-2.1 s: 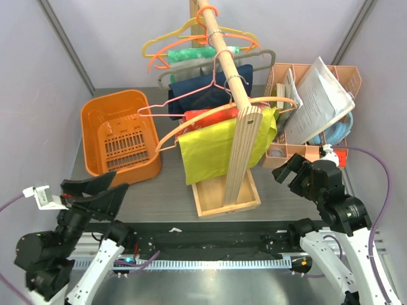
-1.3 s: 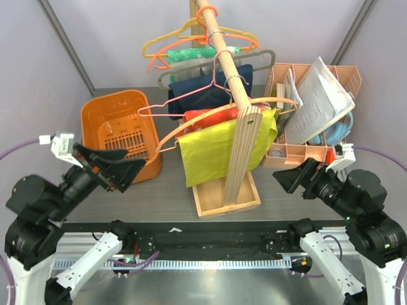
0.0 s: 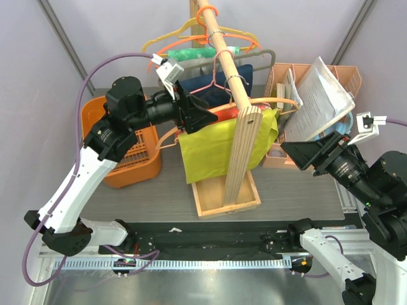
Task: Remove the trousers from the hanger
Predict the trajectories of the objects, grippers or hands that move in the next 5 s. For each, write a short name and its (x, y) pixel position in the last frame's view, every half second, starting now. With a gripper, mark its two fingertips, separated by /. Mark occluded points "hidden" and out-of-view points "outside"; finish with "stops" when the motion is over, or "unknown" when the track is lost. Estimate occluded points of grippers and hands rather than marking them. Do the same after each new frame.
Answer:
yellow-green trousers: (223, 146) (226, 145) (226, 143) (221, 146) (218, 148) (209, 149) (196, 153) (181, 163) (165, 180) stops
light orange hanger with metal hook: (226, 118) (230, 117) (224, 117) (220, 120) (217, 121) (208, 121) (196, 124) (174, 140) (154, 160) (154, 162) (157, 160)
robot's left gripper: (208, 106)/(217, 117) (220, 111)/(224, 117) (221, 114)/(222, 116) (219, 119)/(220, 120) (214, 120)/(215, 121) (211, 116)/(212, 118) (190, 123)/(191, 125) (161, 144)/(162, 146) (150, 159)/(151, 161) (150, 161)/(151, 162) (159, 156)/(160, 158)
robot's right gripper: (282, 141)/(293, 143) (284, 146)/(295, 147) (285, 154)/(297, 154) (286, 162)/(300, 161) (286, 163)/(300, 162) (287, 164)/(300, 163) (286, 171)/(300, 166) (279, 179)/(289, 165) (296, 125)/(299, 107) (297, 114)/(303, 94) (300, 69)/(306, 54)

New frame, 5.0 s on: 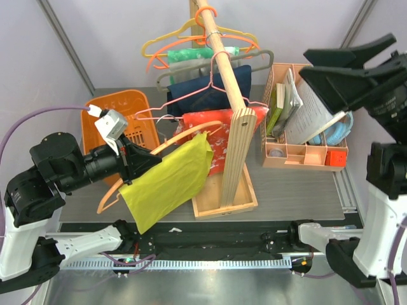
yellow-green trousers: (167, 181) (167, 182) (175, 184) (183, 186) (181, 184) (167, 185) (166, 187) (165, 187) (164, 190) (155, 196) (149, 197)
light orange hanger with metal hook: (158, 159) (158, 160) (168, 162) (178, 163) (175, 162) (160, 165) (158, 167) (157, 169) (156, 172) (146, 177) (137, 179)
robot's left gripper: (158, 156)/(160, 158) (161, 156)/(162, 157) (171, 159)/(172, 160) (187, 159)/(188, 160) (183, 156)/(184, 158) (163, 160)/(164, 161) (162, 161)/(163, 162) (163, 163)/(164, 165) (163, 166)/(164, 168) (150, 172)/(152, 173) (136, 176)/(137, 177)
robot's right gripper: (300, 64)/(305, 49) (288, 49)/(290, 41) (268, 124)/(277, 123) (242, 140)/(248, 132) (240, 131)/(248, 123) (273, 124)/(280, 123) (260, 174)/(269, 177) (253, 206)/(262, 209) (233, 242)/(244, 239) (196, 261)/(210, 247) (144, 215)/(159, 208)

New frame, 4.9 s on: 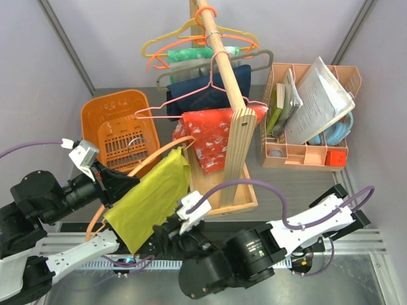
yellow-green trousers: (149, 200) (148, 190) (148, 182) (151, 179) (160, 184) (171, 186) (180, 190) (182, 197) (185, 200) stops
light orange hanger with metal hook: (138, 181) (133, 172) (132, 165) (133, 163) (142, 167) (150, 173) (158, 178) (166, 185) (174, 186) stops
robot's left gripper: (138, 177)/(140, 178) (131, 169)/(132, 170) (127, 166)/(128, 168) (120, 170)/(121, 171) (122, 173)/(122, 175) (112, 166)/(115, 192) (89, 165)/(95, 189) (107, 182)/(116, 201) (125, 196)/(127, 224) (135, 198)/(136, 228) (137, 203)/(137, 238)
robot's right gripper: (155, 225)/(168, 217) (127, 186)/(145, 182) (116, 162)/(135, 161) (108, 161)/(126, 160) (110, 155)/(117, 155) (116, 155)/(123, 155) (136, 174)/(142, 173) (146, 173)/(151, 172) (156, 167)/(161, 167) (164, 162)/(168, 163) (163, 160)/(167, 161)

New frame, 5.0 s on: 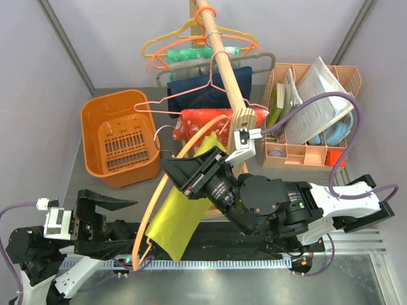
yellow-green trousers: (187, 200) (187, 200) (189, 193) (189, 184) (189, 174) (189, 173) (182, 175) (185, 173) (186, 178) (179, 189) (175, 190)
light orange hanger with metal hook: (175, 186) (174, 186) (173, 181) (173, 174) (172, 166) (172, 168) (167, 171) (170, 170) (174, 173) (184, 193) (190, 202)
robot's left gripper: (137, 202)/(137, 238) (151, 196)/(150, 229) (158, 195)/(157, 223) (159, 186)/(161, 217) (160, 180)/(164, 205) (165, 178)/(168, 207) (164, 184)/(166, 215) (163, 175)/(168, 203) (168, 181)/(169, 182) (155, 163)/(156, 164) (135, 153)/(136, 154)
robot's right gripper: (163, 160)/(167, 161) (162, 161)/(165, 162) (161, 159)/(163, 160) (160, 156)/(163, 157) (161, 149)/(163, 150) (160, 146)/(161, 147) (155, 147)/(156, 148) (160, 147)/(160, 148) (165, 153)/(166, 154) (192, 177)/(192, 177) (192, 193)/(192, 194)

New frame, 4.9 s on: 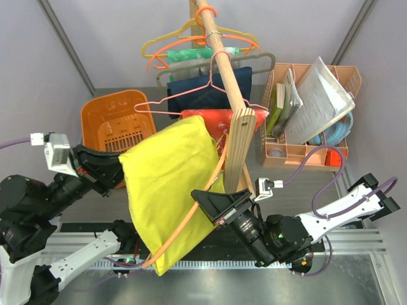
yellow-green trousers: (172, 189) (182, 193) (180, 203) (178, 208) (181, 212) (179, 210) (178, 201) (173, 194) (152, 187) (112, 167) (129, 139)
light orange hanger with metal hook: (191, 203) (189, 200) (176, 197) (168, 195) (170, 193) (170, 190) (169, 183) (179, 185) (179, 190) (184, 204) (175, 224)
robot's left gripper: (139, 153)/(140, 154) (159, 165)/(159, 166) (157, 201)/(157, 203) (156, 206)/(154, 225) (154, 207)/(147, 247) (147, 207)/(141, 248) (160, 189)/(162, 202) (152, 184)/(153, 185) (129, 174)/(130, 175) (85, 143)/(86, 144) (110, 98)/(111, 99)
robot's right gripper: (193, 191)/(193, 192) (182, 185)/(183, 186) (161, 185)/(161, 185) (158, 180)/(158, 179) (158, 177)/(158, 176) (161, 173)/(161, 173) (151, 176)/(151, 175) (177, 183)/(178, 183) (179, 189)/(179, 189) (171, 212)/(172, 212) (160, 252)/(161, 250)

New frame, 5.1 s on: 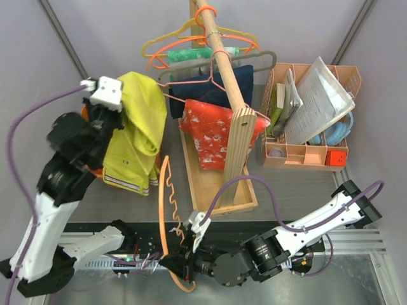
yellow-green trousers: (133, 135) (121, 125) (128, 101) (128, 128) (129, 140) (127, 142) stops
light orange hanger with metal hook: (174, 227) (185, 229) (191, 225) (192, 225) (190, 226) (189, 226) (178, 220) (170, 206) (173, 198) (173, 190) (175, 182)
robot's left gripper: (114, 93)/(115, 93) (86, 73)/(88, 73) (98, 62)/(99, 62) (97, 116)/(98, 116) (105, 133)/(106, 133) (92, 138)/(116, 128) (112, 126)/(134, 123) (145, 126)/(165, 143) (124, 166)/(139, 186) (134, 190)/(145, 213) (143, 191)/(151, 209)
robot's right gripper: (160, 258)/(162, 256) (179, 260)/(180, 258) (186, 253)/(187, 251) (184, 254)/(185, 253) (183, 256)/(184, 254) (183, 256)/(183, 254) (171, 249)/(172, 247) (155, 220)/(157, 219) (158, 206)/(160, 206) (158, 184)/(159, 185) (161, 173)/(162, 173)

